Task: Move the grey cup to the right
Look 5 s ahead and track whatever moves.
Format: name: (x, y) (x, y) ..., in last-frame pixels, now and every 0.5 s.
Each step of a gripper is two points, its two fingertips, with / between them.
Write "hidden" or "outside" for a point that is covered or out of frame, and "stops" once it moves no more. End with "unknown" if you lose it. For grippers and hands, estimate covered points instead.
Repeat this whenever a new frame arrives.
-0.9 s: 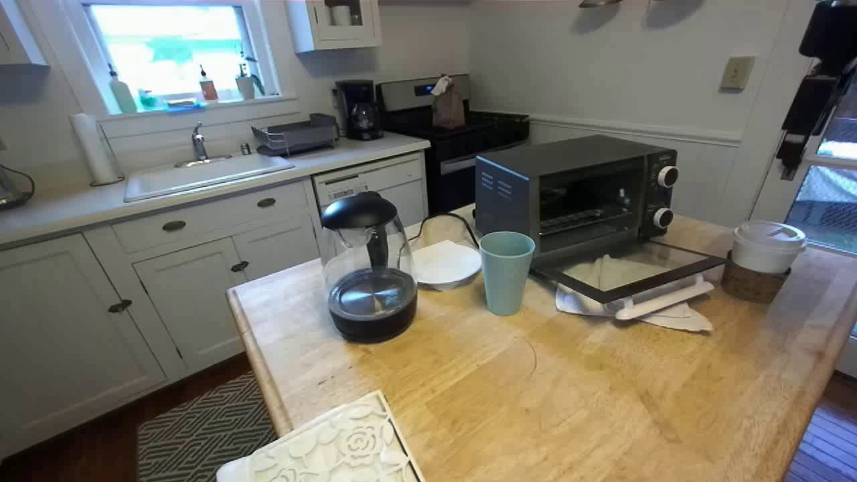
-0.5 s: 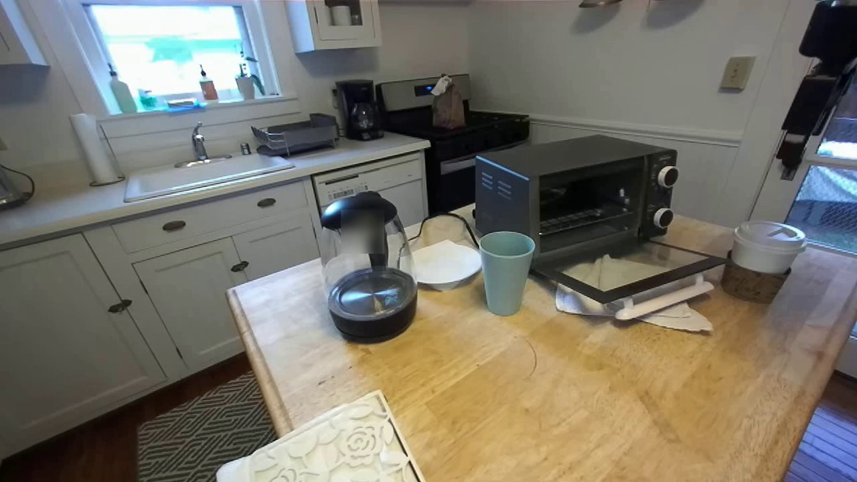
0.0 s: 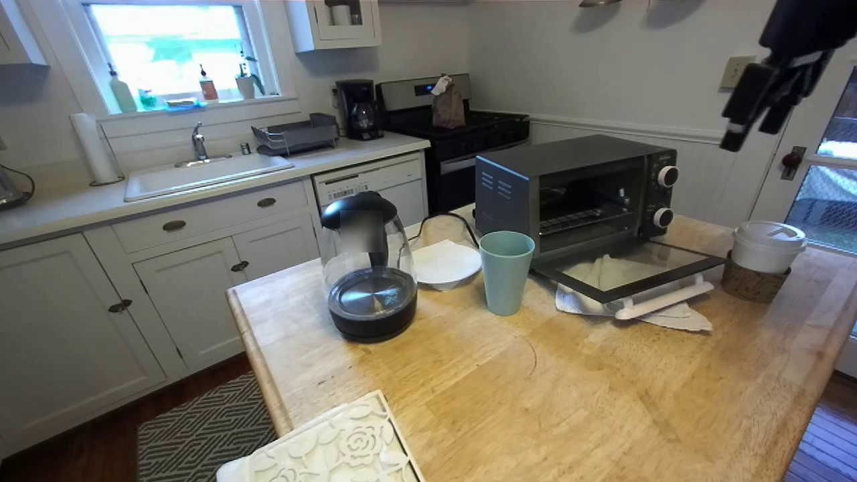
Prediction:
grey-green cup: (506, 272) (506, 272) (506, 272) (506, 272) (506, 272) (506, 271) (502, 269) (501, 268) (501, 268) (497, 260) (495, 232)
gripper: (763, 132)/(727, 149) (618, 151)/(569, 161) (593, 170)/(543, 178) (576, 230)/(526, 226) (574, 252)/(524, 246) (555, 264)/(517, 260) (550, 252)/(519, 248) (564, 234)/(513, 226) (545, 254)/(509, 249) (523, 258)/(514, 257) (510, 212)/(507, 212)

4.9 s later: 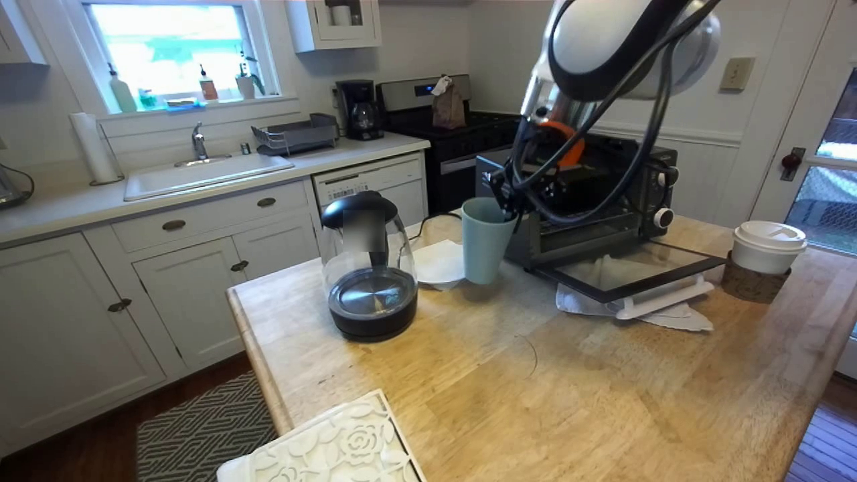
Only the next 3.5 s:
grey-green cup: (487, 240) (547, 179) (607, 119) (681, 68) (754, 66) (765, 119) (743, 164) (708, 189)
gripper: (510, 228)/(508, 228) (570, 122)/(568, 121) (668, 92)/(665, 91) (721, 59)/(718, 58) (799, 62)/(797, 61) (801, 119)/(799, 118) (765, 166)/(763, 165) (726, 186)/(725, 185)

